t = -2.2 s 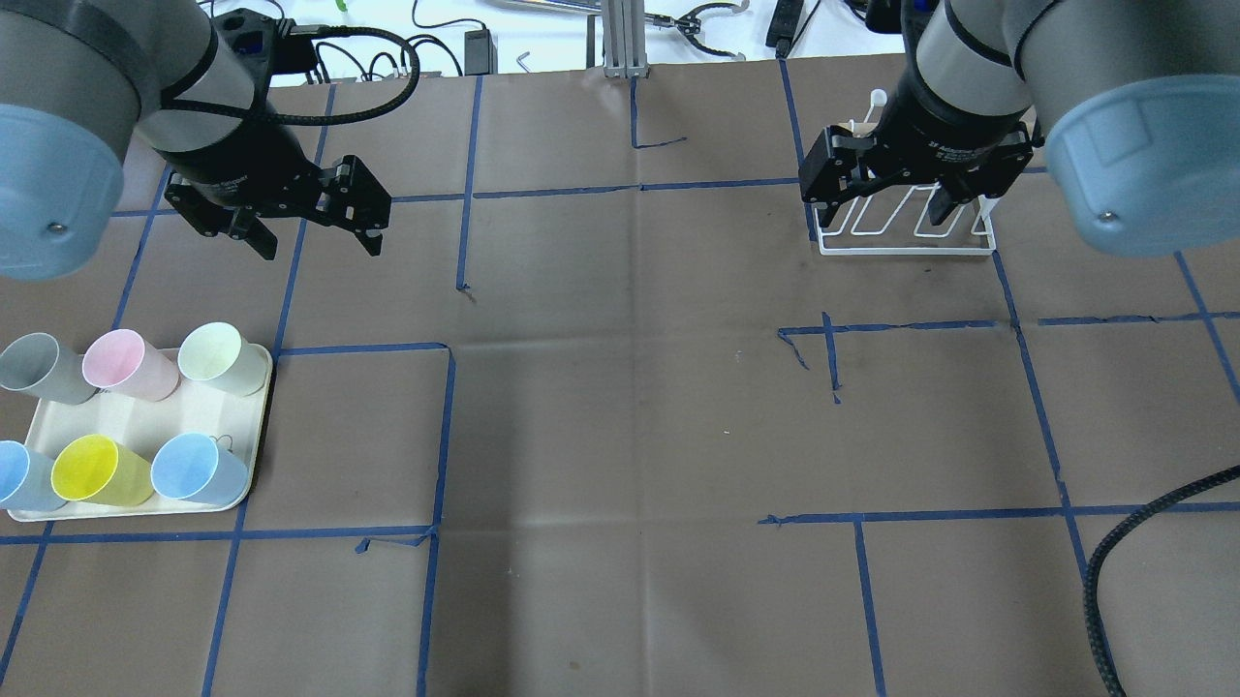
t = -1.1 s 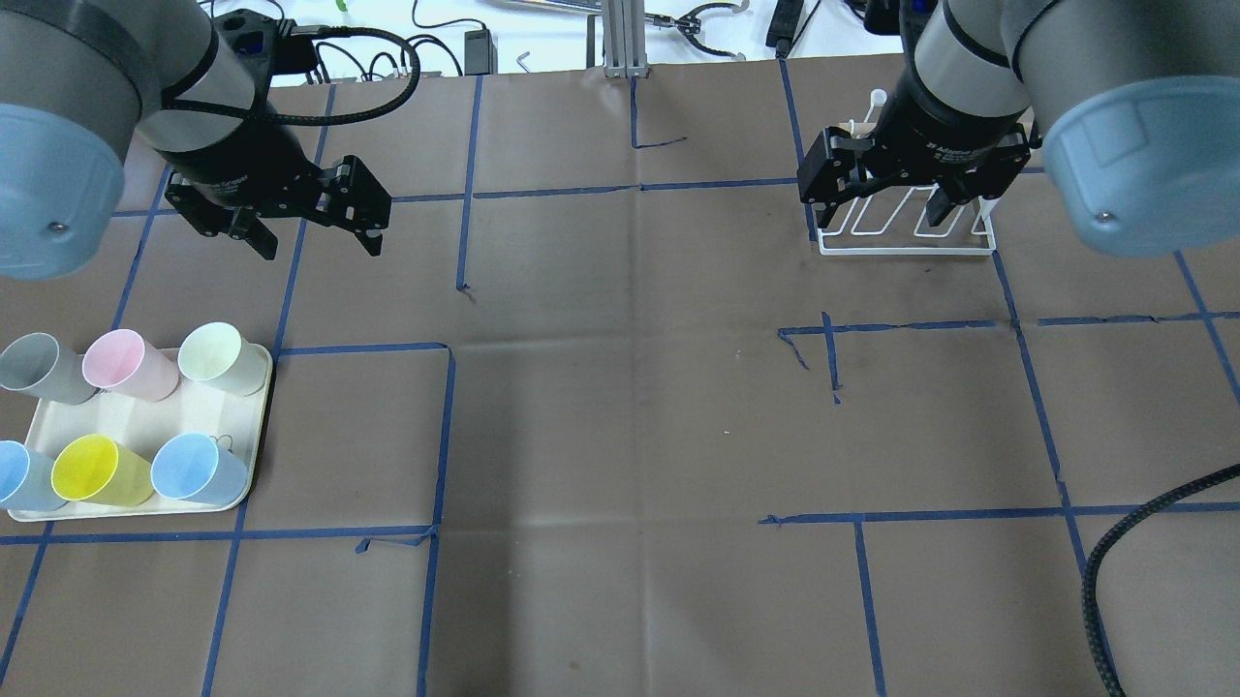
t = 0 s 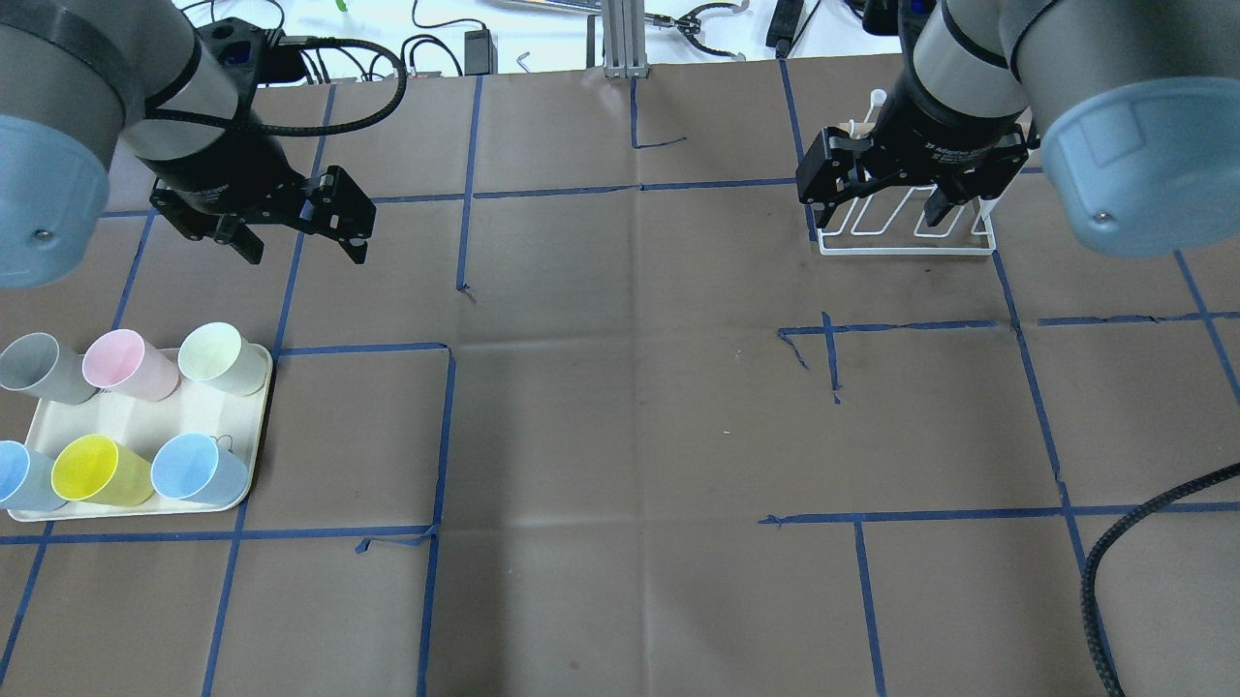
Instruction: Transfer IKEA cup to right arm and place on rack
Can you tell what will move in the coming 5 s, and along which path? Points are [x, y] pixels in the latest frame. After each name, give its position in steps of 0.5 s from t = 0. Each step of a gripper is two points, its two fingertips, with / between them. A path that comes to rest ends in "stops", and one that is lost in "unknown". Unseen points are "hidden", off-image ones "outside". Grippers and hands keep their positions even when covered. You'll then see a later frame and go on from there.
pale white cup: [223, 360] [223, 360] [223, 360] [223, 360] [223, 360] [223, 360] [214, 343] [198, 311] [181, 279] [255, 221] [371, 153]
robot's left gripper: [259, 255]/[355, 254] [125, 261]/[219, 259] [71, 296]/[160, 292] [129, 321]/[208, 318] [179, 342]/[249, 340] [199, 359]/[267, 357] [209, 361]/[258, 360] [225, 349]/[227, 349] [194, 295]/[196, 295] [255, 189]/[257, 189] [395, 136]/[396, 136]
robot's right gripper: [821, 220]/[922, 220] [820, 219]/[920, 218] [818, 219]/[918, 218] [810, 216]/[908, 217] [761, 160]/[852, 171] [710, 107]/[789, 143] [690, 79]/[743, 147] [698, 85]/[720, 170] [650, 118]/[659, 201] [651, 133]/[655, 214] [668, 147]/[670, 225]

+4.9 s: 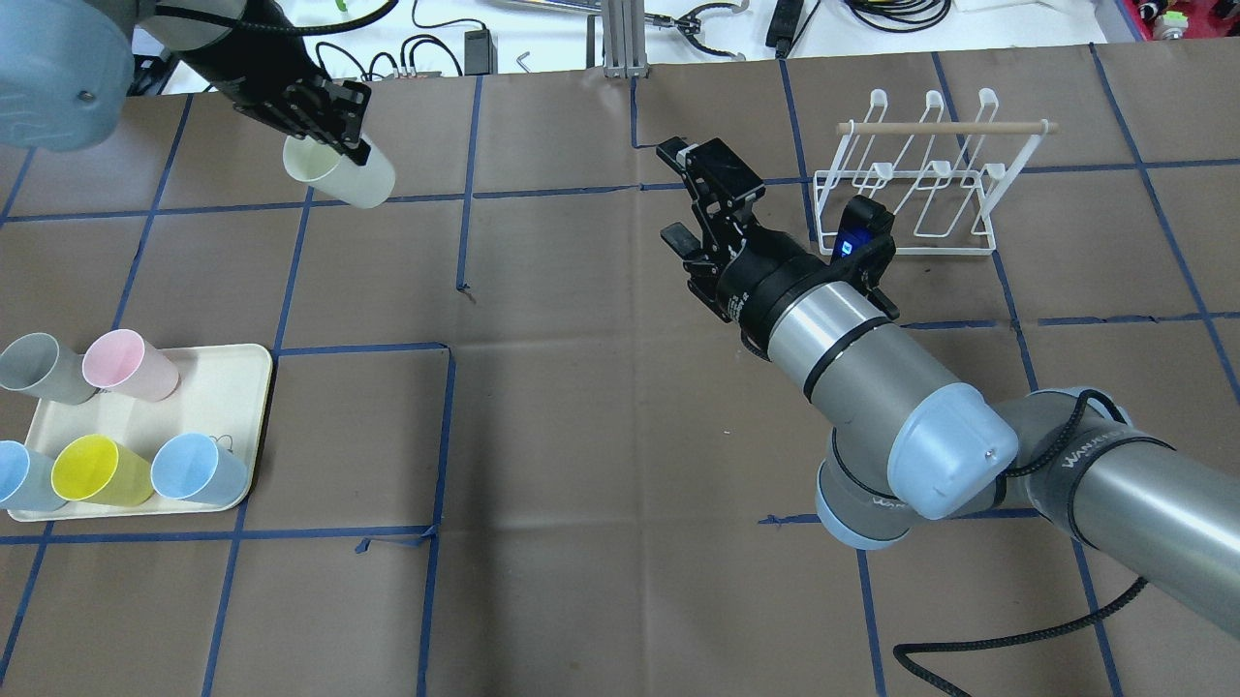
pale white cup: [341, 168] [461, 106] [529, 110] [550, 147] [571, 184] [579, 199] stops
robot's left gripper: [364, 154]/[366, 154] [473, 99]/[474, 100] [535, 128]/[536, 129] [568, 199]/[569, 200] [583, 227]/[584, 228] [587, 237]/[588, 238] stops
robot's right gripper: [666, 145]/[667, 224] [670, 150]/[672, 228] [671, 154]/[672, 233] [675, 159]/[666, 241] [671, 168]/[661, 251] [649, 163]/[642, 249] [633, 170]/[627, 255] [616, 160]/[613, 246] [601, 157]/[599, 240] [593, 167]/[593, 229] [592, 167]/[591, 229]

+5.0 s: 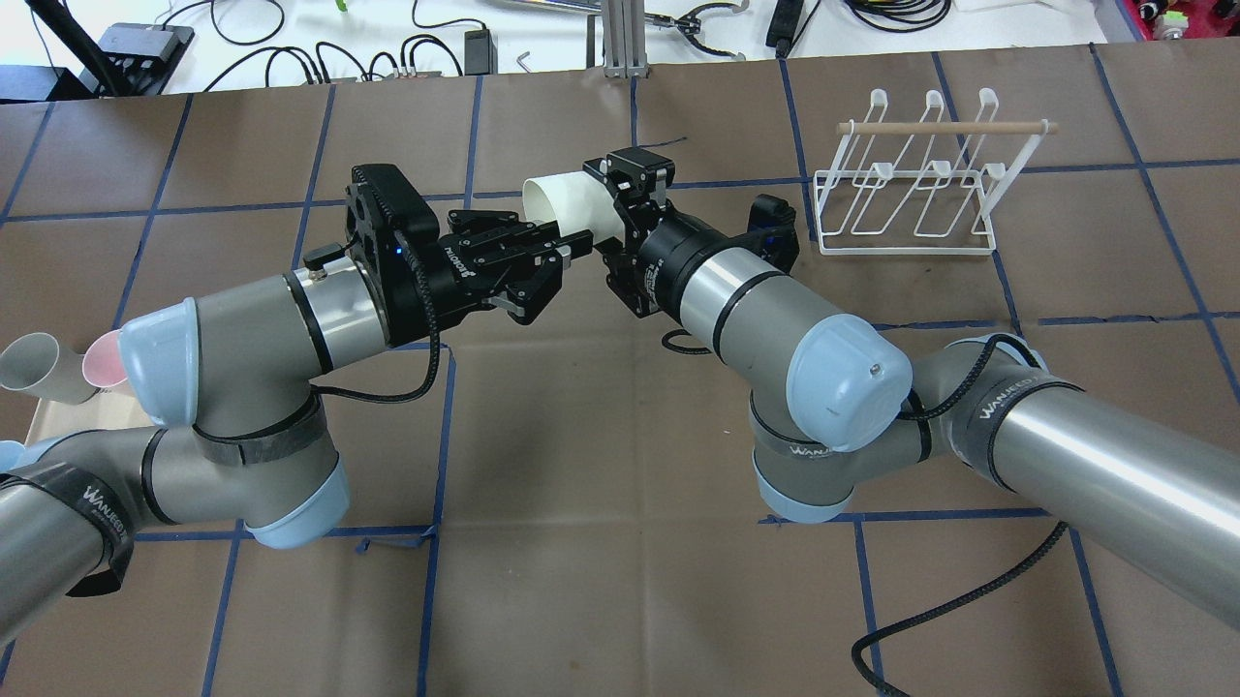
pale white cup: [575, 207] [579, 204] [629, 171] [750, 111] [855, 57] [879, 38] [889, 40] [889, 53] [879, 80] [862, 118] [862, 118]
robot's left gripper: [582, 228]/[591, 236] [542, 209]/[592, 252] [457, 180]/[511, 212] [382, 147]/[441, 146] [344, 174]/[420, 159] [292, 210]/[386, 193] [273, 233]/[369, 223] [175, 271]/[269, 270] [97, 371]/[185, 372] [105, 420]/[186, 423] [162, 460]/[238, 462]
robot's right gripper: [592, 167]/[591, 229] [592, 161]/[592, 223] [645, 127]/[647, 186] [773, 47]/[793, 98] [857, 6]/[901, 39] outside [873, 8]/[926, 17] [871, 36]/[922, 45] [863, 61]/[913, 69] [855, 62]/[924, 72] [857, 37]/[928, 48]

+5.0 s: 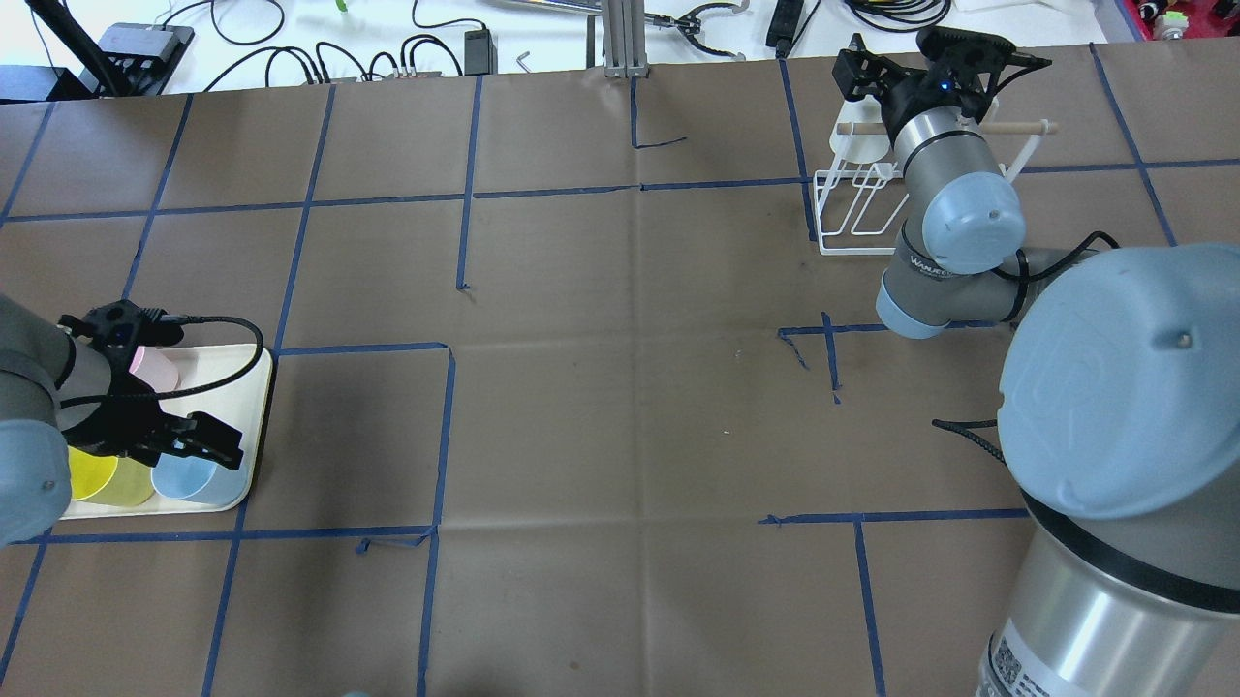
light blue cup: [200, 470] [200, 470] [200, 470] [177, 431] [168, 367] [207, 231] [328, 109] [410, 126] [493, 143] [551, 167] [561, 187]
robot's left gripper: [164, 461]/[239, 464] [179, 488]/[251, 488] [173, 487]/[241, 484] [191, 460]/[210, 459] [178, 370]/[180, 370] [214, 220]/[215, 221] [349, 63]/[351, 64] [449, 43]/[451, 44] [513, 148]/[514, 149] [546, 191]/[547, 192] [555, 218]/[556, 219]
robot's right gripper: [856, 36]/[927, 47] outside/[884, 7] outside [669, 41]/[737, 84] [677, 53]/[713, 125] [689, 96]/[716, 169] [697, 115]/[720, 189] [701, 114]/[713, 194] [707, 112]/[705, 197] [698, 120]/[688, 206] [659, 146]/[647, 232]

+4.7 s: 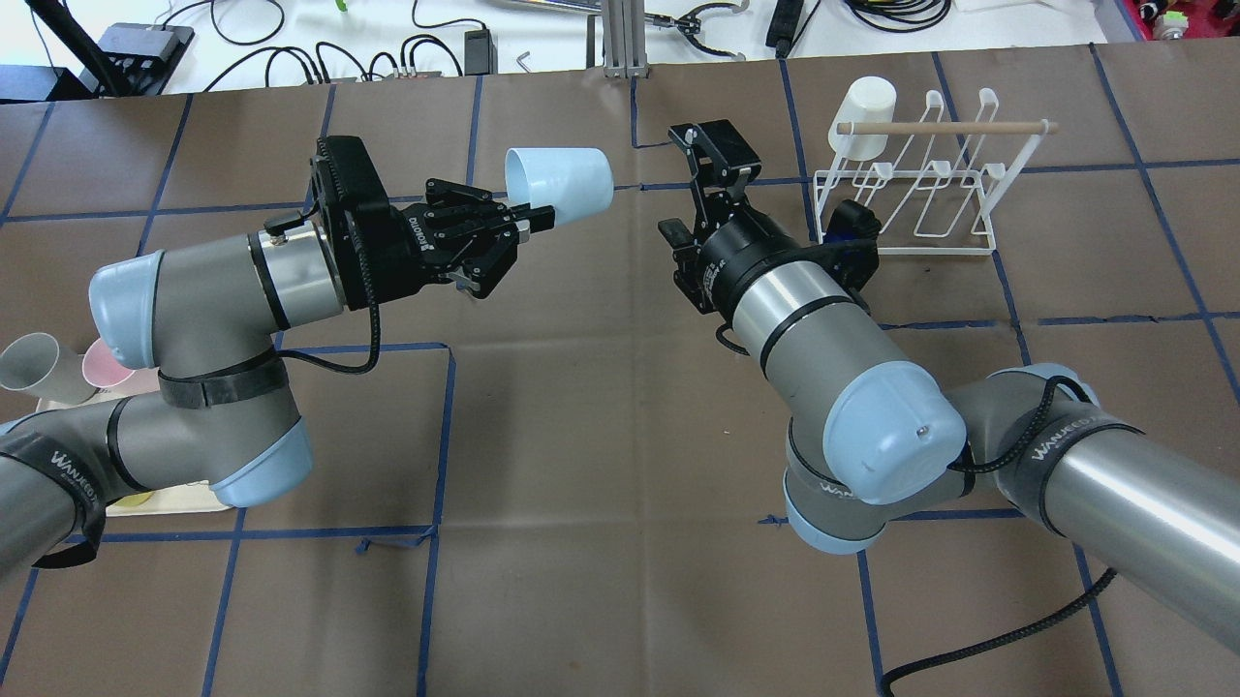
light blue cup: [560, 184] [561, 189] [562, 192] [562, 192] [562, 192] [561, 192] [560, 194] [562, 190] [612, 148] [713, 92] [821, 56]
robot's left gripper: [553, 209]/[554, 211] [556, 219]/[557, 220] [556, 219]/[557, 220] [556, 218]/[557, 219] [556, 218]/[557, 219] [556, 217]/[557, 219] [554, 212]/[557, 217] [525, 190]/[559, 239] [445, 162]/[489, 208] [346, 110]/[402, 116] [300, 128]/[377, 118]
robot's right gripper: [681, 130]/[669, 217] [647, 160]/[636, 246] [620, 169]/[611, 256] [586, 157]/[579, 244] [577, 153]/[570, 239] [571, 154]/[566, 228] [567, 159]/[564, 223] [568, 158]/[564, 221] [607, 119]/[600, 183] [765, 36]/[766, 99] [865, 13]/[884, 68]

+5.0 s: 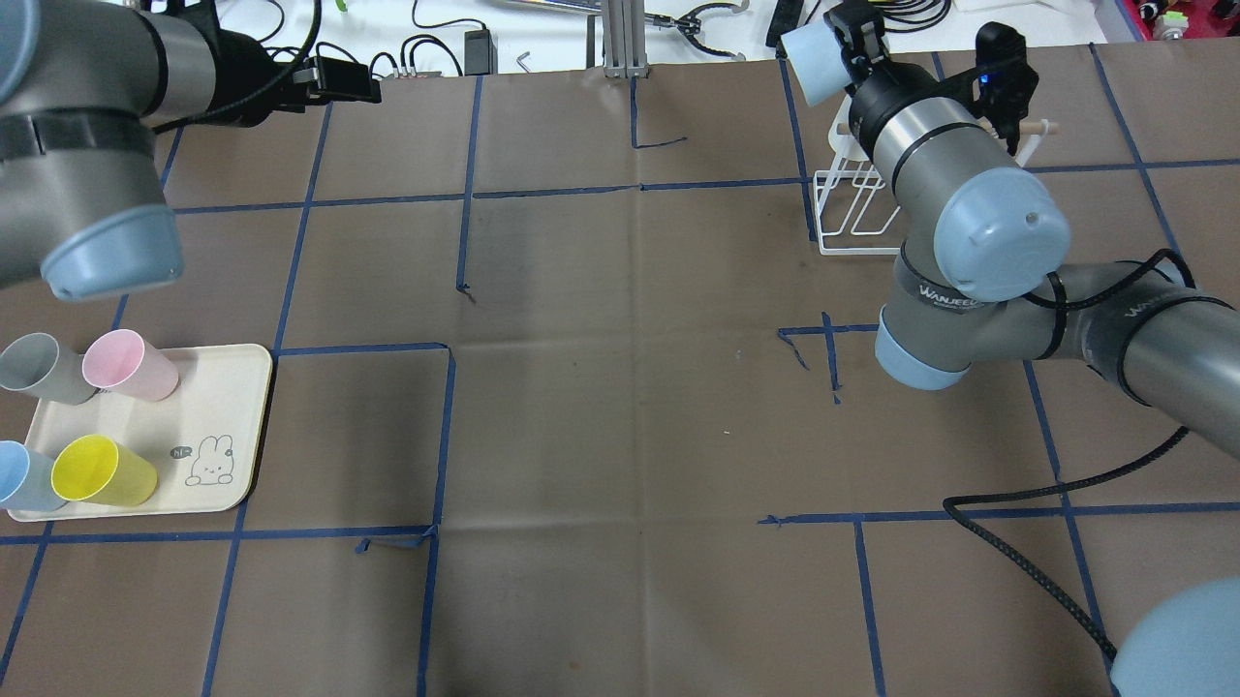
light blue cup: [825, 54] [967, 41] [995, 43] [1022, 45] [1025, 58] [1007, 71] [992, 79] [980, 107] [975, 124] stops
robot's left gripper: [299, 133]/[377, 123] [263, 226]/[357, 214] [263, 248]/[360, 233] [279, 238]/[375, 226] [268, 237]/[366, 227] stops
robot's right gripper: [869, 13]/[889, 67] [969, 8]/[1016, 43] [1011, 5]/[1066, 25] [1015, 29]/[1071, 42] [1005, 43]/[1060, 55] [979, 62]/[1032, 73] [965, 66]/[1020, 77] [952, 65]/[1023, 78] [962, 32]/[1038, 45] outside [867, 10]/[952, 20]

